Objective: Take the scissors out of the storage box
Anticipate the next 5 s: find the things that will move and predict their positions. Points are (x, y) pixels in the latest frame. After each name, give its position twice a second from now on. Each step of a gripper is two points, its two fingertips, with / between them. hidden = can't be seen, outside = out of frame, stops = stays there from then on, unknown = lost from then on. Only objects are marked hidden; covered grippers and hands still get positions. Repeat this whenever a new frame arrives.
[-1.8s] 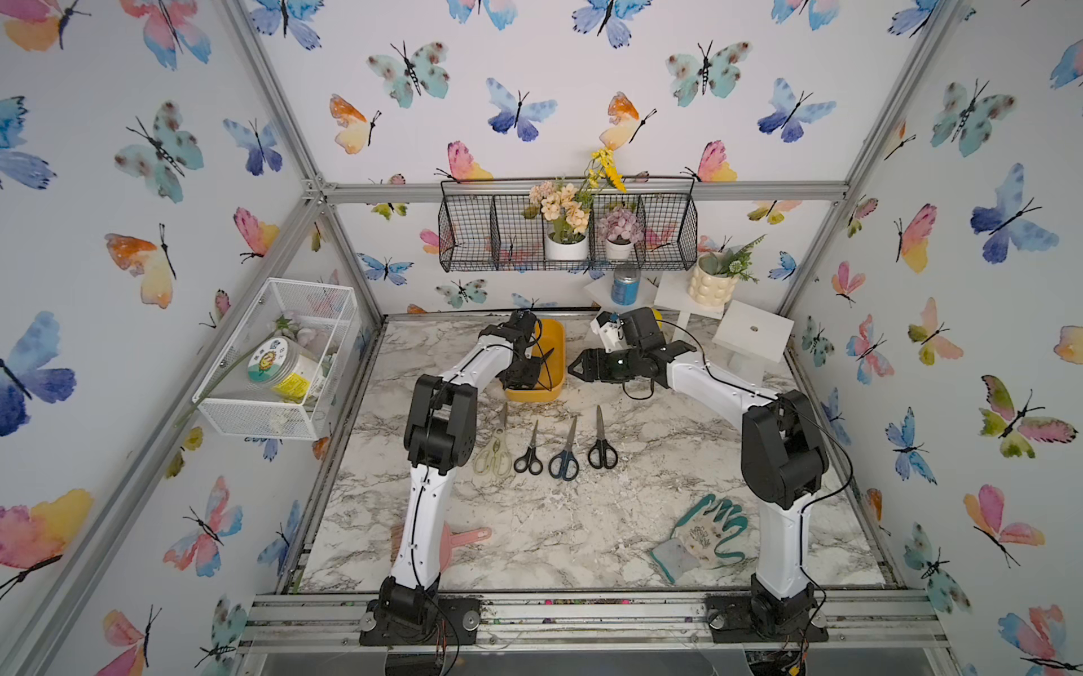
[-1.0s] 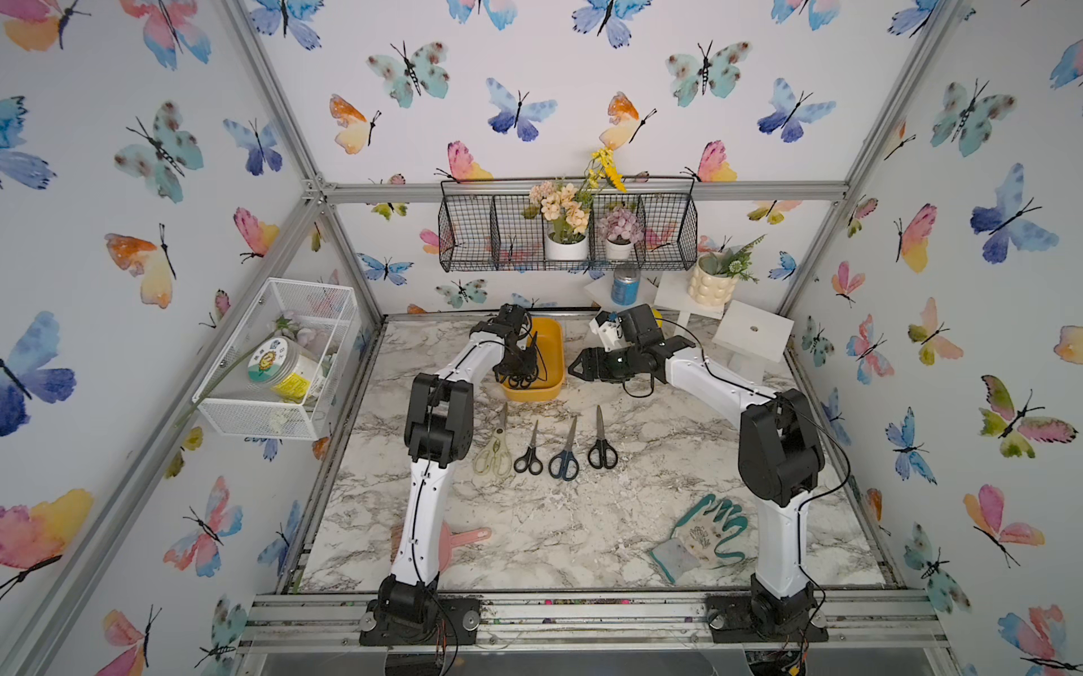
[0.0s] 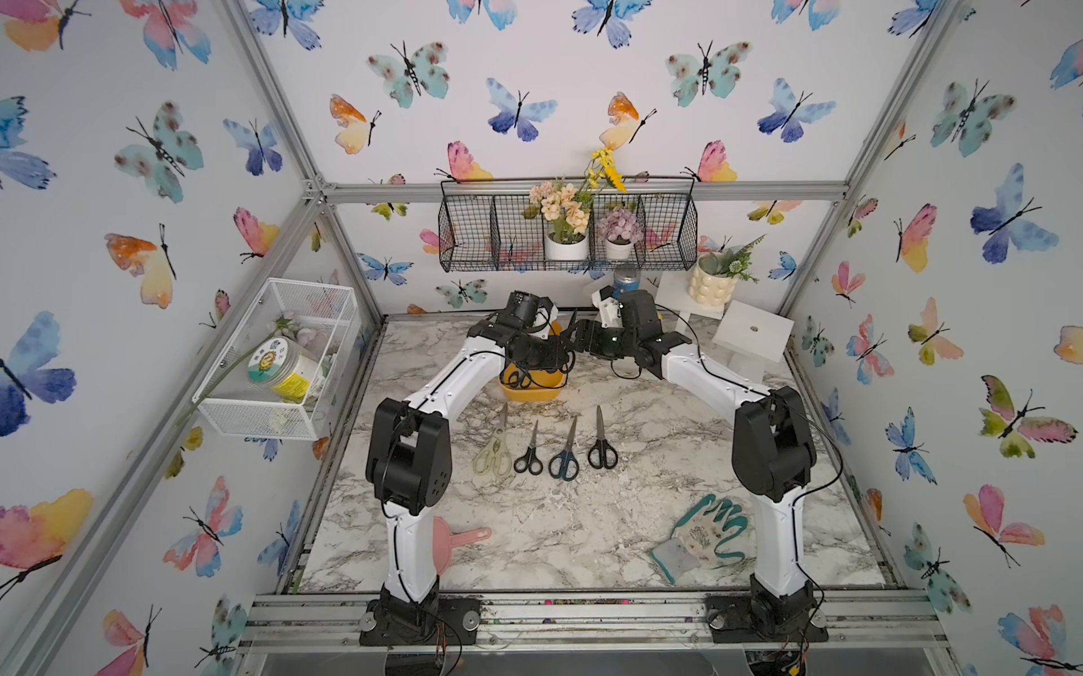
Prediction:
large black scissors: (562, 343) (571, 346) (578, 358) (613, 388) (638, 412) (634, 424) (631, 436) stops
left gripper: (558, 360)/(562, 353) (568, 363)/(571, 356) (573, 371)/(577, 363) (565, 375)/(567, 357) (549, 374)/(553, 359) (541, 371)/(549, 361) (533, 368)/(544, 363) (525, 377)/(539, 376) (523, 383)/(536, 382) (523, 377)/(533, 376) (523, 363)/(535, 361)
right gripper: (567, 333)/(569, 346) (570, 338)/(572, 351) (578, 349)/(580, 358) (611, 380)/(613, 387) (635, 398)/(639, 406) (635, 401)/(640, 409) (635, 403)/(641, 412) (630, 395)/(638, 403) (626, 393)/(634, 402) (625, 383)/(633, 391) (610, 372)/(619, 381)

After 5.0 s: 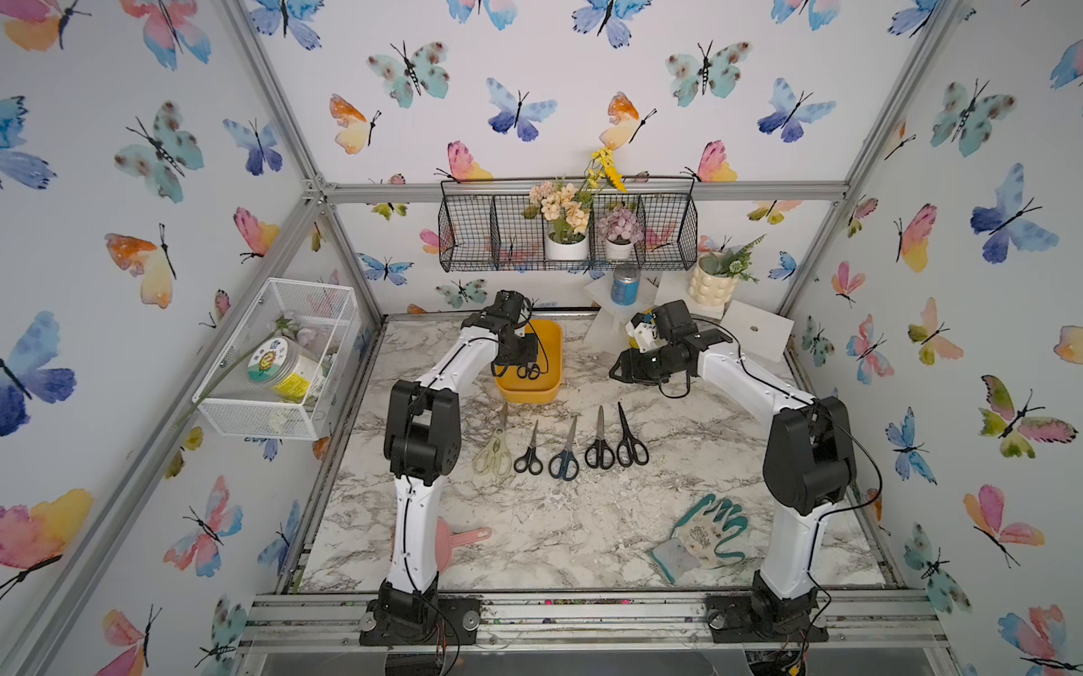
right gripper: (609, 372)/(618, 380) (596, 372)/(604, 380) (594, 367)/(602, 376) (591, 365)/(599, 373) (575, 365)/(584, 373) (575, 365)/(583, 373) (574, 363)/(582, 373) (572, 365)/(580, 373) (568, 364)/(577, 374) (564, 355)/(573, 366) (561, 351)/(570, 363)

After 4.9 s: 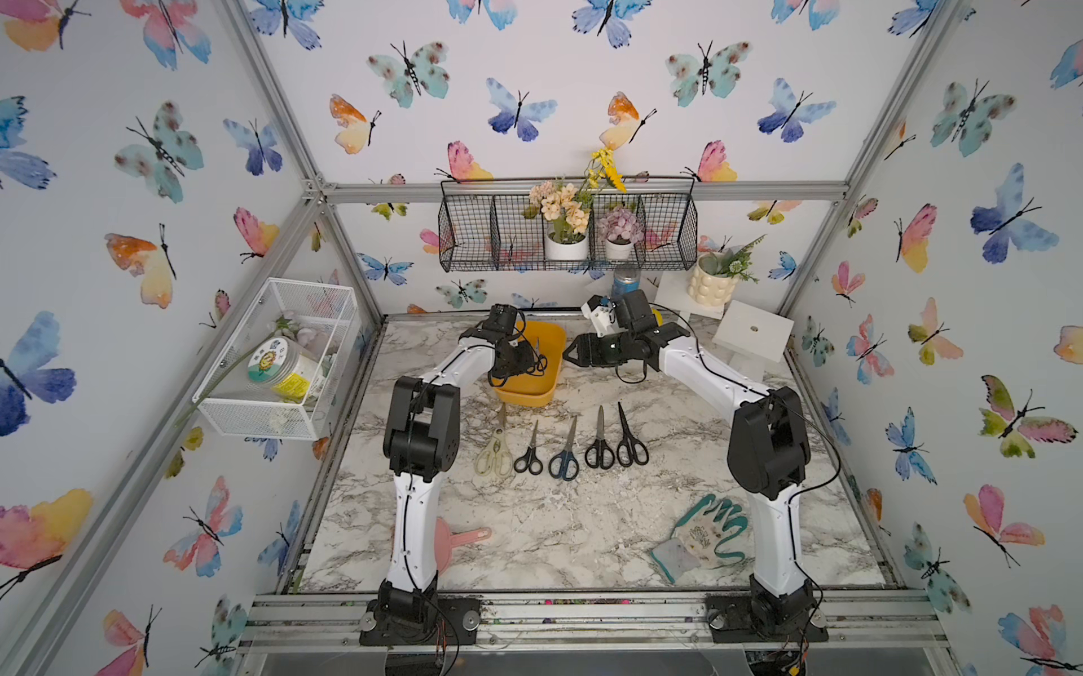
small black-handled scissors: (535, 357) (554, 357) (562, 360) (572, 365) (613, 379) (647, 424) (657, 436) (662, 440) stops
left gripper: (528, 363)/(533, 360) (547, 366)/(551, 361) (555, 368)/(558, 363) (556, 371)/(559, 361) (554, 373)/(556, 360) (533, 378)/(535, 363) (527, 379)/(528, 363) (526, 375)/(528, 359) (530, 385)/(531, 370) (555, 439)/(567, 431) (562, 459)/(576, 453)
right gripper: (562, 352)/(570, 363) (559, 347)/(567, 360) (559, 354)/(565, 365) (570, 367)/(573, 373) (610, 384)/(613, 390) (643, 428)/(647, 433) (654, 439)/(657, 444) (656, 442)/(664, 450) (665, 436)/(675, 444) (664, 422)/(674, 430) (662, 421)/(672, 429)

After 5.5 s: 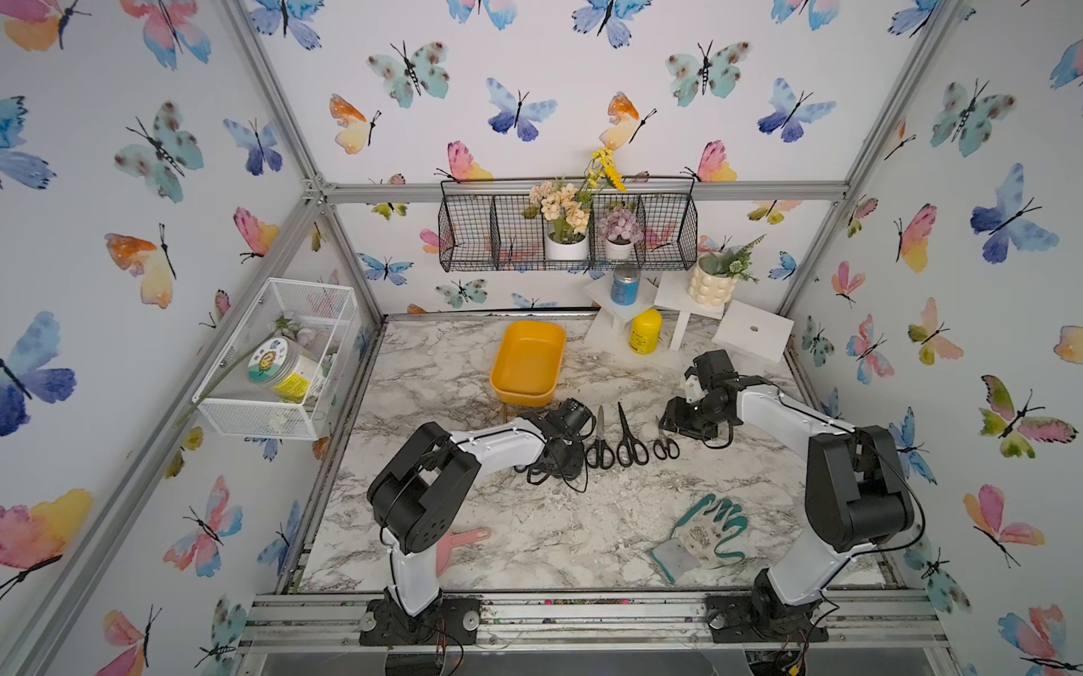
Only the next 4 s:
left gripper: (563, 470)/(579, 465) (563, 466)/(579, 462) (563, 461)/(579, 458) (565, 452)/(580, 447) (565, 404)/(563, 377) (472, 402)/(465, 375) (450, 436)/(445, 409) (463, 448)/(456, 416) (465, 446)/(459, 412)
right gripper: (660, 422)/(670, 431) (659, 424)/(669, 432) (658, 422)/(668, 431) (655, 418)/(664, 430) (670, 382)/(670, 404) (724, 397)/(717, 422) (721, 421)/(711, 448) (721, 409)/(709, 439) (719, 407)/(707, 438)

